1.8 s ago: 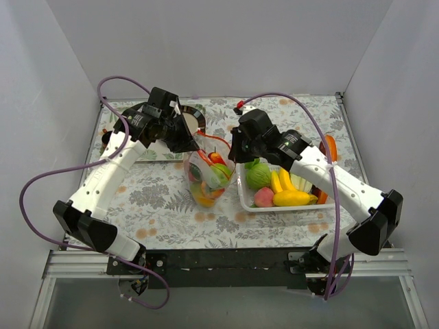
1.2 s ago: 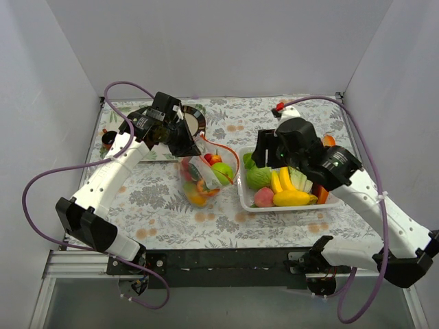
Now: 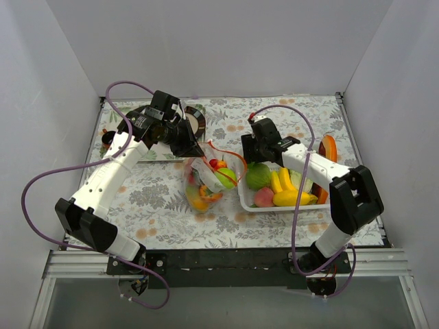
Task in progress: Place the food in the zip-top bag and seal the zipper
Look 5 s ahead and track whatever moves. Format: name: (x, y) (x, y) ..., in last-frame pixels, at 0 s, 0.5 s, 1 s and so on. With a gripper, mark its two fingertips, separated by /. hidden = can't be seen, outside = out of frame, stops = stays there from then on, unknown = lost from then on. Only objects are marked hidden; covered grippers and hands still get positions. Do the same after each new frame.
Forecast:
green ridged toy fruit: (252, 161) (255, 156) (252, 142) (231, 150) (216, 161) (215, 161) (215, 160) (213, 158) (210, 155) (211, 157) (213, 158)
robot's right gripper: (245, 158)/(260, 156) (251, 152)/(262, 150) (254, 134)/(266, 132) (228, 145)/(240, 142) (212, 154)/(224, 150) (209, 154)/(227, 148) (229, 164)/(244, 160) (222, 152)/(222, 152) (212, 148)/(212, 148) (205, 149)/(216, 143) (205, 154)/(218, 146)

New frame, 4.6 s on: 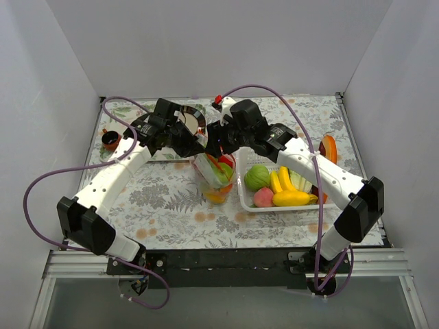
clear zip-top bag of toy food with orange zipper: (214, 171) (216, 172) (216, 171) (218, 170) (218, 174) (216, 179) (213, 183) stops
green ridged toy fruit: (211, 158) (214, 158) (214, 156) (215, 153) (214, 155) (211, 164) (209, 170) stops
robot's left gripper: (205, 150)/(206, 149) (208, 148)/(209, 147) (209, 147)/(210, 145) (185, 138)/(204, 118) (170, 128)/(179, 109) (182, 150)/(186, 135) (177, 132)/(184, 126) (182, 123)/(190, 129) (181, 136)/(187, 145) (191, 147)/(195, 157) (196, 149)/(200, 160)
robot's right gripper: (205, 151)/(218, 144) (205, 156)/(218, 147) (212, 153)/(212, 153) (214, 151)/(214, 151) (215, 162)/(215, 162) (211, 182)/(211, 182) (212, 185)/(212, 185) (214, 189)/(214, 189) (215, 190)/(215, 190) (218, 189)/(218, 189) (220, 191)/(220, 191)

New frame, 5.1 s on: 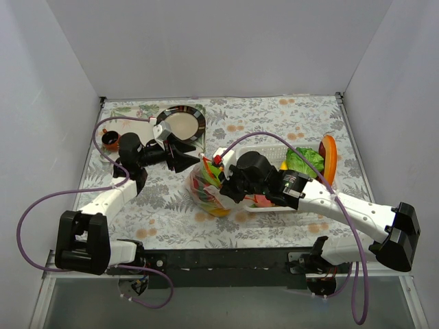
clear zip-top bag of toy food with orange zipper: (213, 186) (213, 186) (214, 186) (214, 185) (215, 184) (217, 183) (217, 182) (217, 181) (217, 180) (219, 177) (218, 175)
green ridged toy fruit: (211, 172) (212, 172) (213, 171) (212, 171) (212, 172) (212, 172) (212, 171) (212, 169) (212, 168) (212, 165) (211, 162)
robot's left gripper: (196, 149)/(200, 159) (201, 150)/(205, 161) (206, 156)/(206, 157) (206, 145)/(206, 146) (202, 146)/(202, 147) (201, 147)/(201, 148) (201, 146)/(201, 147) (201, 144)/(201, 145) (201, 143)/(201, 144) (201, 139)/(201, 140) (199, 135)/(200, 135)
robot's right gripper: (220, 191)/(220, 191) (221, 191)/(221, 191) (222, 189)/(222, 189) (224, 187)/(224, 187) (222, 187)/(229, 178) (205, 147)/(213, 138) (202, 148)/(208, 141) (201, 146)/(205, 142) (199, 145)/(202, 142) (201, 142)/(202, 141) (206, 146)/(207, 145)

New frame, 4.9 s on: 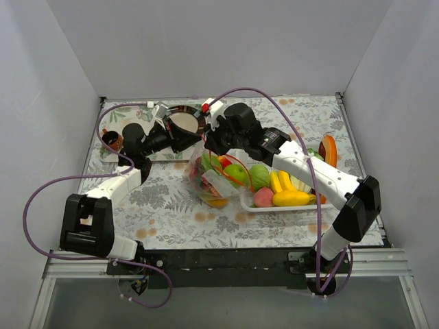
clear zip-top bag of toy food with orange zipper: (217, 175) (218, 173) (219, 177) (220, 181) (221, 185) (222, 188) (222, 188) (222, 190) (221, 189) (219, 186) (218, 183)
green ridged toy fruit: (211, 162) (213, 160) (213, 165) (213, 169) (213, 173) (213, 174) (213, 175) (211, 176) (211, 176) (208, 172) (205, 170)
robot's left gripper: (200, 136)/(200, 136) (196, 131)/(197, 132) (188, 125)/(189, 125) (184, 117)/(190, 116) (199, 132)/(203, 140) (218, 151)/(218, 160) (219, 160)/(218, 168) (223, 170)/(223, 171) (222, 168)/(222, 169) (220, 164)/(220, 165) (215, 161)/(216, 162)
robot's right gripper: (205, 145)/(206, 144) (213, 152)/(214, 151) (224, 166)/(225, 165) (231, 174)/(232, 173) (226, 175)/(227, 174) (225, 173)/(226, 172) (224, 172)/(226, 171) (225, 172)/(226, 171) (229, 173)/(230, 172) (245, 180)/(246, 178) (251, 181)/(252, 180)

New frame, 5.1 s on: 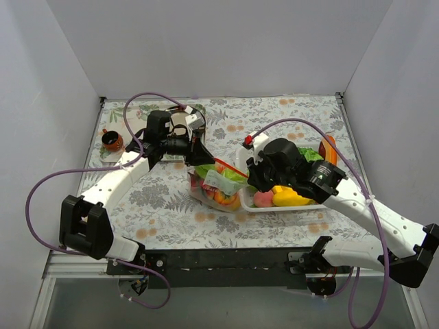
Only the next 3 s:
clear zip-top bag of toy food with orange zipper: (217, 183) (209, 173) (202, 188) (202, 182) (205, 178) (210, 180) (211, 180)
green ridged toy fruit: (205, 169) (198, 163) (193, 175) (190, 174) (199, 180) (204, 185) (204, 185)
robot's left gripper: (215, 160)/(215, 161) (208, 152)/(208, 153) (204, 148)/(208, 154) (196, 135)/(213, 139) (189, 132)/(207, 128) (182, 136)/(200, 130) (177, 137)/(196, 131)
robot's right gripper: (249, 180)/(250, 179) (241, 177)/(242, 176) (231, 180)/(232, 179) (225, 162)/(236, 155) (224, 138)/(240, 132) (247, 144)/(269, 139) (253, 151)/(275, 149)

